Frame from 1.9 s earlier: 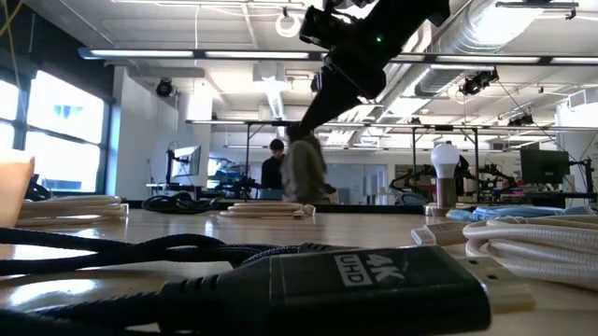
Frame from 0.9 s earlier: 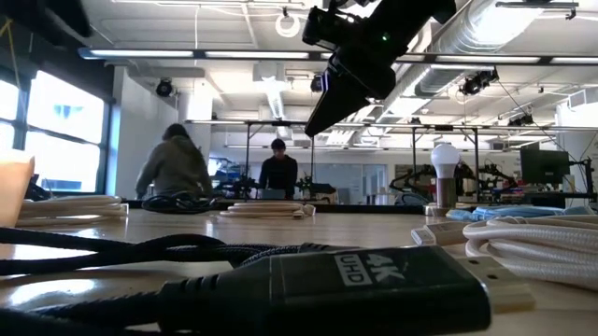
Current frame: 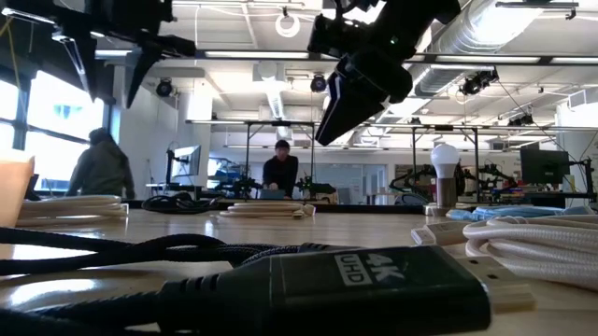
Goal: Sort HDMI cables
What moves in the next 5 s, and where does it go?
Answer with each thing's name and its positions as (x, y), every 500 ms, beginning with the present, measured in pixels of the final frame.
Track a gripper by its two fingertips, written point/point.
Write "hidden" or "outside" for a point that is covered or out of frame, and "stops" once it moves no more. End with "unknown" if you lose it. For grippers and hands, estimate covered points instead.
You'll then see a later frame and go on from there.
white coiled HDMI cable: (67, 211) (67, 211) (67, 211) (67, 211) (67, 211) (67, 211) (69, 208) (74, 208) (78, 211) (86, 204) (122, 174)
robot's left gripper: (128, 107)/(98, 104) (108, 160)/(79, 159) (131, 172)/(102, 173) (126, 176)/(96, 177) (117, 186)/(87, 187) (117, 187)/(86, 188) (123, 195)/(93, 197) (113, 234)/(85, 236) (138, 227)/(119, 227) (139, 224)/(135, 224) (184, 197)/(180, 196)

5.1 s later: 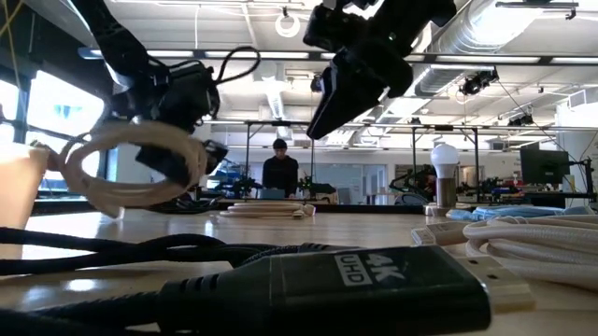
white coiled HDMI cable: (131, 167) (152, 82) (153, 79) (153, 78) (160, 77) (177, 72) (191, 71) (201, 67) (208, 72) (213, 79) (218, 85)
robot's left gripper: (193, 182)/(188, 181) (226, 103)/(222, 102) (228, 98)/(223, 97) (228, 98)/(223, 97) (228, 99)/(223, 97) (243, 101)/(238, 100) (256, 91)/(252, 89) (264, 84)/(260, 83) (272, 100)/(267, 99) (267, 97)/(262, 96) (275, 109)/(271, 107)
robot's right gripper: (313, 135)/(309, 134) (289, 111)/(284, 107) (244, 31)/(243, 27) (232, 35)/(228, 26) (223, 16)/(223, 6) (223, 19)/(224, 8) (226, 32)/(228, 23) (232, 48)/(233, 44) (240, 61)/(240, 60) (239, 61)/(240, 60) (243, 69)/(243, 68)

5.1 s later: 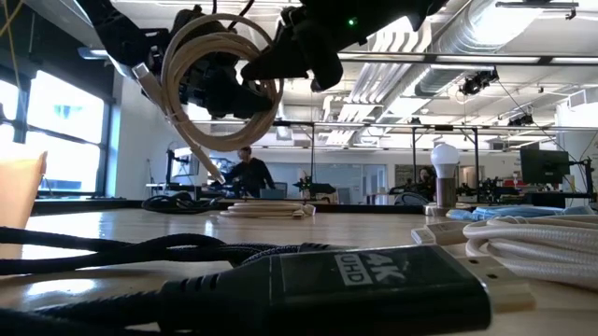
white coiled HDMI cable: (219, 86) (223, 95) (226, 100) (224, 98) (226, 97) (249, 100) (303, 70) (363, 23) hidden hidden hidden
robot's left gripper: (275, 108)/(271, 107) (278, 118)/(274, 118) (278, 120)/(275, 120) (277, 124)/(274, 123) (283, 123)/(270, 121) (284, 121)/(269, 119) (287, 114)/(273, 113) (271, 23)/(246, 27) outside outside outside
robot's right gripper: (243, 70)/(244, 68) (246, 77)/(247, 76) (247, 78)/(247, 76) (247, 78)/(247, 77) (246, 77)/(246, 75) (261, 58)/(261, 56) (314, 81)/(314, 79) outside outside outside outside

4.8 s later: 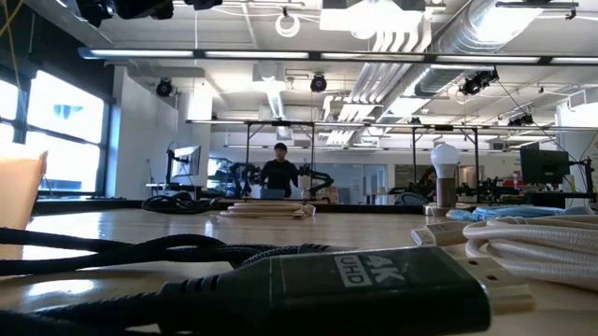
white coiled HDMI cable: hidden hidden hidden hidden (592, 168) (588, 166) (587, 166) (581, 165) stops
white braided HDMI cable: (533, 249) (533, 249) (533, 249) (519, 250) (501, 250) (497, 250) (497, 250) (493, 250) stops
clear plastic bin: hidden hidden hidden (593, 163) (589, 167) (584, 168) (583, 168) (576, 168) stops

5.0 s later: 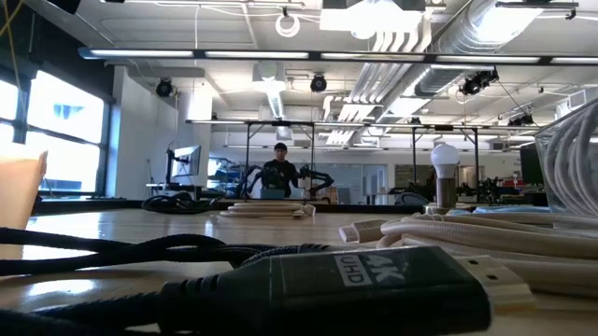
white braided HDMI cable: (491, 250) (491, 250) (491, 250) (491, 250) (491, 250) (490, 252) (486, 250) (484, 248) (484, 248) (484, 248) (473, 238)
robot's left gripper: outside outside (200, 15)/(150, 13) (200, 15)/(150, 13) (198, 20)/(147, 17) (198, 20)/(146, 17) (195, 25)/(143, 20) (193, 29)/(141, 24) (190, 35)/(137, 29) (186, 31)/(130, 25) (172, 20)/(108, 14)
robot's right gripper: outside (427, 77)/(411, 93) (419, 85)/(403, 107) (431, 148)/(408, 163) (445, 209)/(424, 214) (435, 220)/(422, 222) (418, 220)/(418, 220) (402, 193)/(402, 193) (409, 177)/(409, 177) (409, 173)/(391, 176) (413, 238)/(384, 239)

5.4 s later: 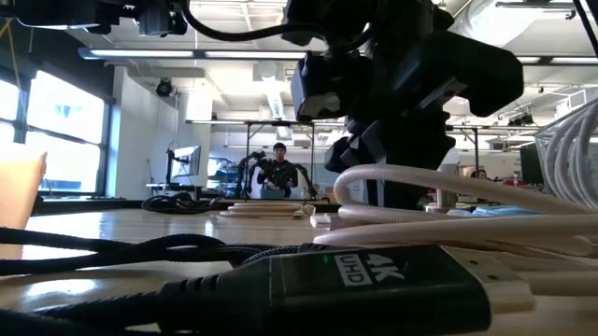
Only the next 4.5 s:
white coiled HDMI cable: (579, 164) (579, 164) (579, 164) (579, 164) (578, 165) (582, 167) (587, 169) stops
white braided HDMI cable: (462, 229) (440, 139) hidden hidden (584, 14) hidden hidden hidden hidden hidden
clear plastic bin: (574, 168) (574, 168) (574, 168) (574, 168) (572, 169) (577, 170) (583, 171) stops
robot's left gripper: (169, 26)/(104, 20) (170, 26)/(105, 20) (166, 35)/(102, 29) (168, 59)/(107, 58) (174, 46)/(114, 44) stops
robot's right gripper: (388, 244)/(382, 245) (383, 168)/(379, 167) outside outside outside outside outside outside outside outside

